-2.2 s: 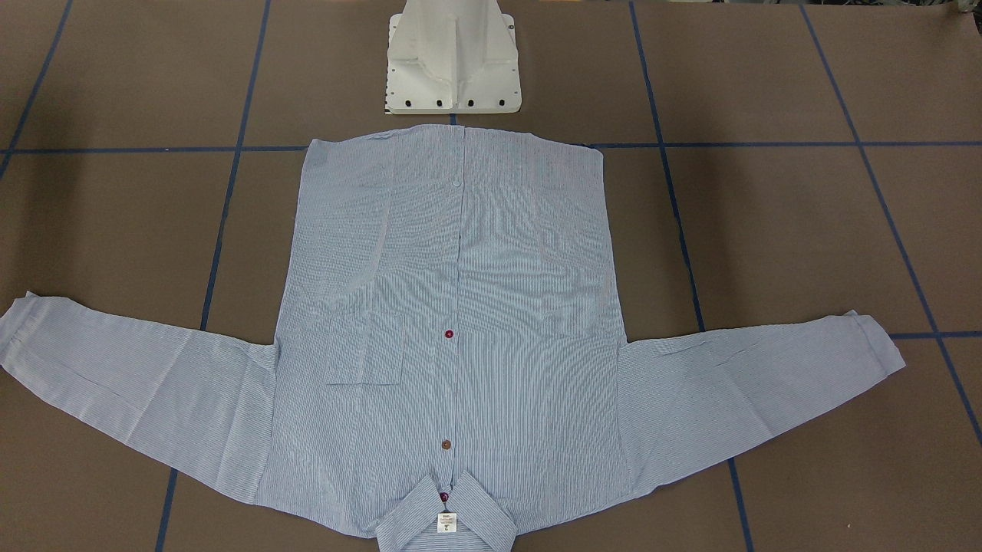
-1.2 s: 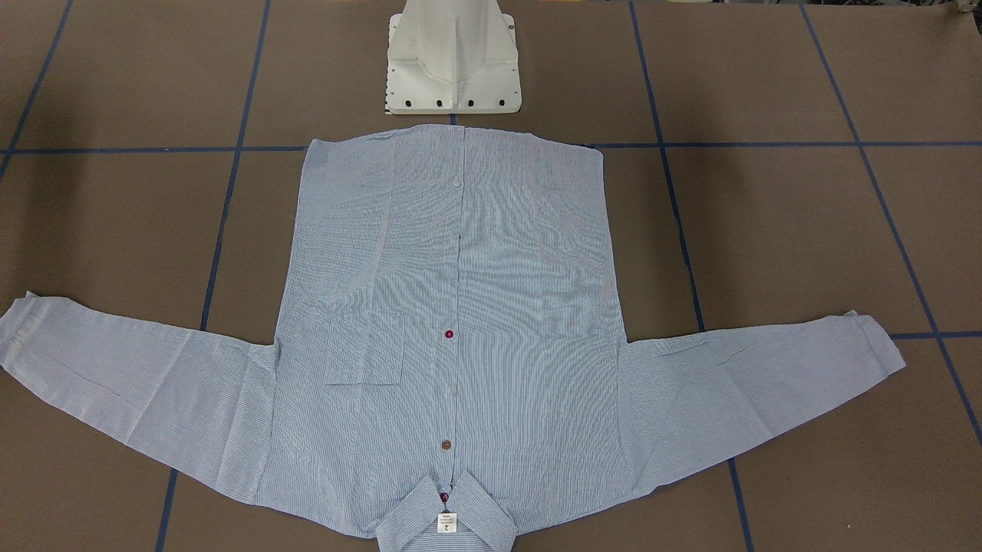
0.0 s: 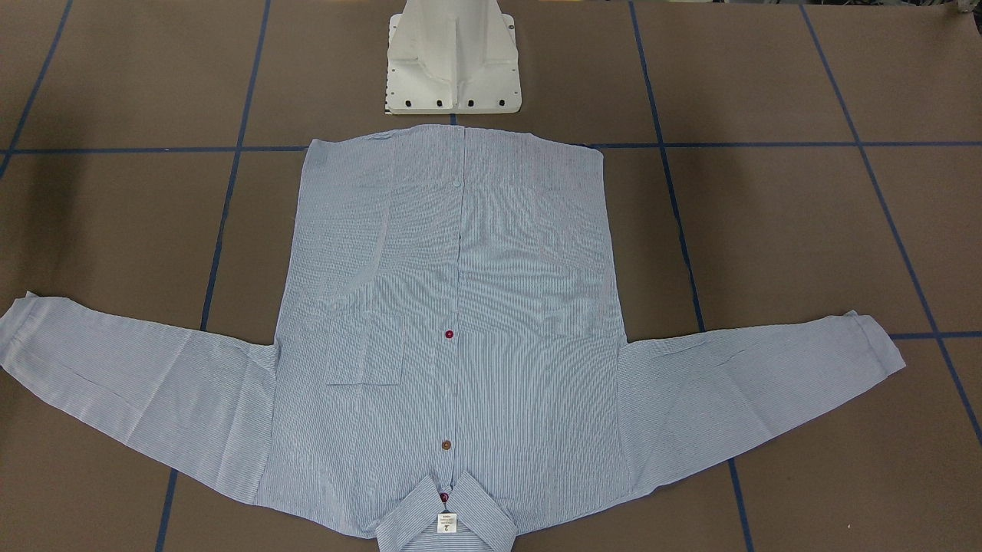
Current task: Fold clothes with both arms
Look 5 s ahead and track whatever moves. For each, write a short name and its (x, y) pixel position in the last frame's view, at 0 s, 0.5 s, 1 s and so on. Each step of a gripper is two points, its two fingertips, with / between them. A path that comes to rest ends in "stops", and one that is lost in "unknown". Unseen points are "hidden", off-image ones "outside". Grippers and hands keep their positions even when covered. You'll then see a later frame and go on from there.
light blue striped shirt: (447, 347) (447, 347) (447, 347) (447, 347) (447, 347) (447, 347) (448, 348) (463, 347) (479, 346) (492, 345) (494, 344)
robot's right gripper: outside (8, 308)/outside (35, 311)/outside (50, 309)/(11, 288) (48, 309)/(22, 294) (40, 310)/(38, 308) (49, 319)/(47, 318) (204, 343)/(201, 342) (358, 352)/(354, 351) (457, 355)/(454, 355) (488, 356)/(485, 355)

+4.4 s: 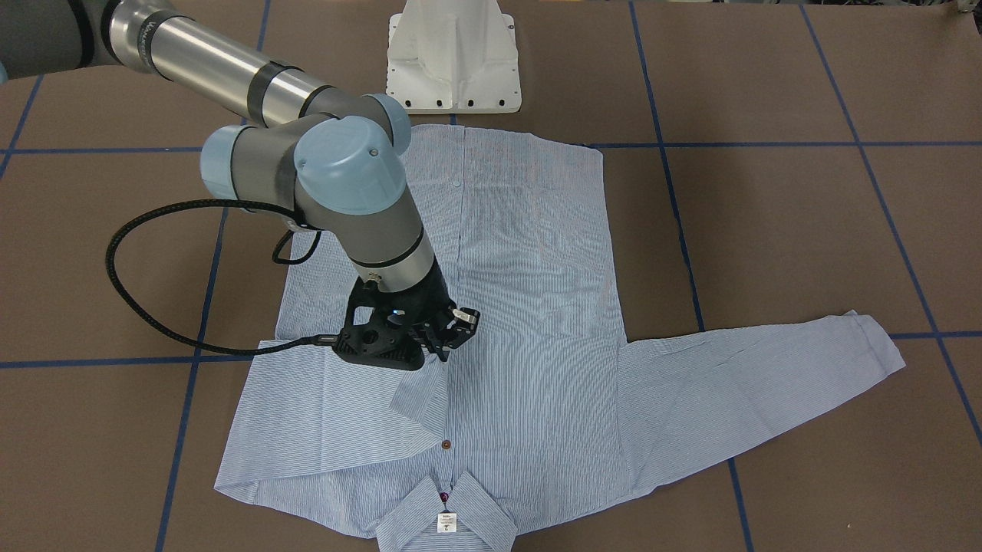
robot's left gripper: outside outside outside outside outside/(964, 252) (954, 312)/(896, 296) (933, 319)/(888, 315) (908, 331)/(876, 330) (898, 330)/(872, 330) (890, 328)/(868, 328) (882, 328)/(867, 328)
robot's right gripper: (443, 356)/(439, 356) (484, 356)/(480, 356) (500, 352)/(497, 352) (527, 347)/(505, 346) (574, 340)/(513, 332) (471, 366)/(411, 350) (374, 364)/(317, 348) (356, 363)/(300, 346) (349, 366)/(292, 349) stops

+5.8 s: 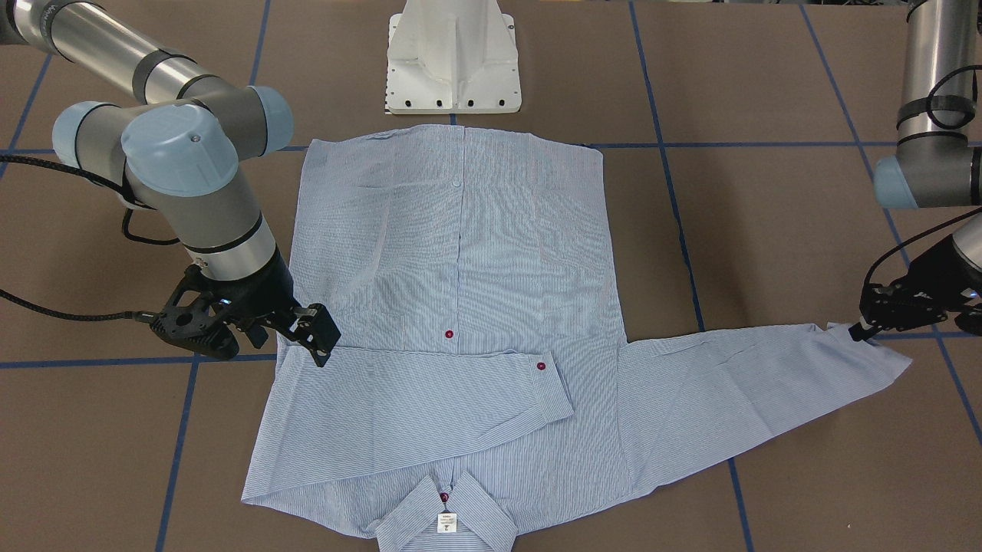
light blue striped shirt: (497, 343) (479, 341) (462, 339) (453, 337) stops
robot's left gripper: (842, 345)/(842, 345) (646, 338)/(646, 338) (449, 315)/(449, 315) (392, 304)/(391, 304) (362, 295)/(362, 295) (343, 288)/(339, 286) (344, 277)/(283, 255) (408, 238)/(347, 212) (499, 190)/(442, 157) (516, 179)/(460, 146) (517, 179)/(461, 146)
robot's right gripper: (309, 359)/(251, 342) (226, 357)/(164, 341) (142, 353)/(78, 338) (129, 353)/(65, 338) (126, 354)/(62, 339) (120, 353)/(56, 337) (133, 340)/(72, 323) (251, 272)/(201, 254) (311, 204)/(275, 183) (327, 172)/(294, 151) (330, 163)/(298, 142)

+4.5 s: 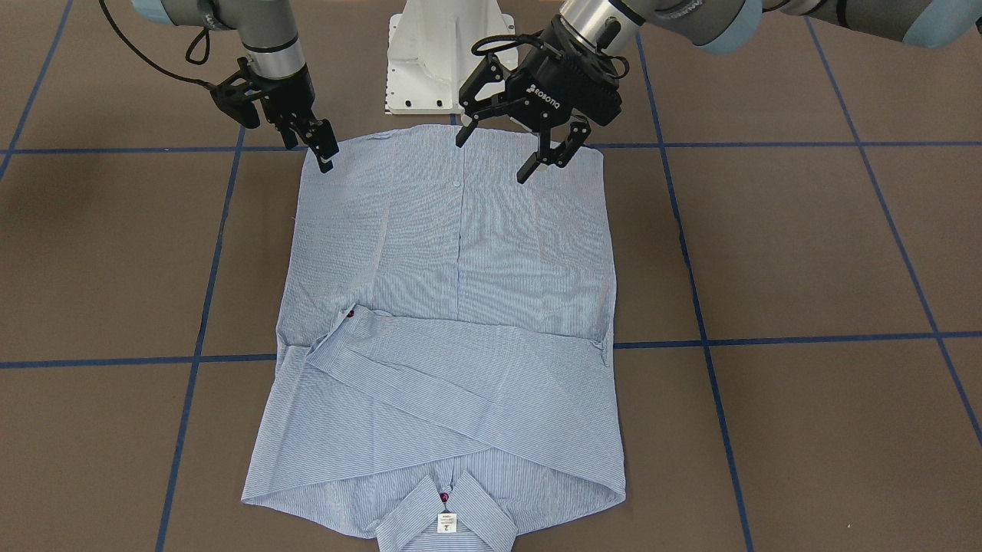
robot's left gripper: (516, 179)/(460, 145) (517, 180)/(461, 146) (518, 181)/(462, 148) (519, 182)/(464, 149) (547, 181)/(493, 152) (597, 162)/(550, 151) (607, 144)/(568, 144) (602, 138)/(567, 142) (605, 143)/(571, 148) (605, 149)/(575, 154) (603, 151)/(579, 155)
robot's right gripper: (327, 172)/(295, 150) (330, 163)/(298, 142) (332, 155)/(304, 138) (321, 151)/(310, 144) (319, 142)/(319, 142) (313, 136)/(312, 135) (305, 137)/(304, 136) stops

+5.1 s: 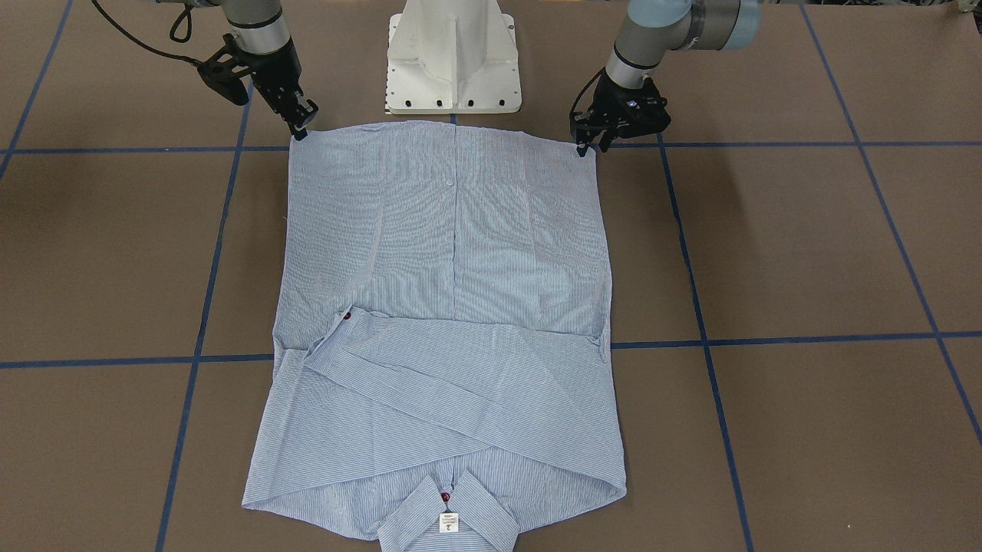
light blue striped shirt: (445, 333) (444, 333) (444, 333) (442, 330) (442, 322) (444, 308) (446, 297) (444, 293) (445, 311) (446, 331) (447, 348)
robot's left gripper: (602, 152)/(580, 156) (593, 154)/(589, 155) (586, 151)/(586, 151) (582, 138)/(581, 138) (586, 97)/(586, 97) (573, 65)/(573, 65) (569, 95)/(569, 95) (608, 110)/(608, 110) (637, 123)/(637, 123) (647, 131)/(647, 131) (638, 213)/(638, 213)
robot's right gripper: (302, 139)/(301, 138) (299, 139)/(298, 138) (298, 139)/(298, 139) (293, 134)/(293, 134) (283, 122)/(282, 121) (277, 116)/(276, 115) (285, 147)/(285, 147) (254, 165)/(254, 164) (212, 187)/(212, 186) (205, 206)/(205, 205) (228, 266)/(228, 265)

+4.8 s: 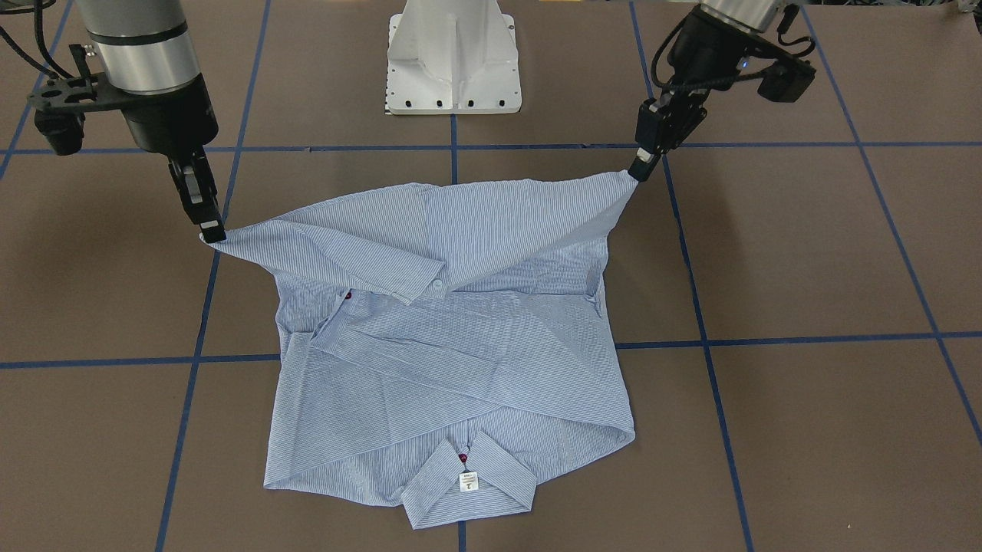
light blue striped shirt: (447, 343) (448, 356) (449, 368) (450, 380) (456, 385) (462, 389) (462, 389) (462, 389) (462, 389) (458, 386) (454, 383)
robot's left gripper: (637, 174)/(637, 174) (638, 268)/(638, 269) (637, 338)/(637, 338) (635, 381)/(635, 381) (640, 426)/(640, 426) (665, 445)/(660, 449) (683, 417)/(656, 430) (683, 400)/(656, 410) (683, 396)/(657, 406) stops
robot's right gripper: (219, 240)/(218, 240) (239, 313)/(239, 312) (243, 379)/(243, 378) (252, 419)/(251, 418) (265, 458)/(262, 444) (261, 491)/(245, 441) (286, 427)/(266, 380) (305, 341)/(286, 303) (313, 315)/(292, 281) (304, 304)/(294, 287) (297, 281)/(297, 281)

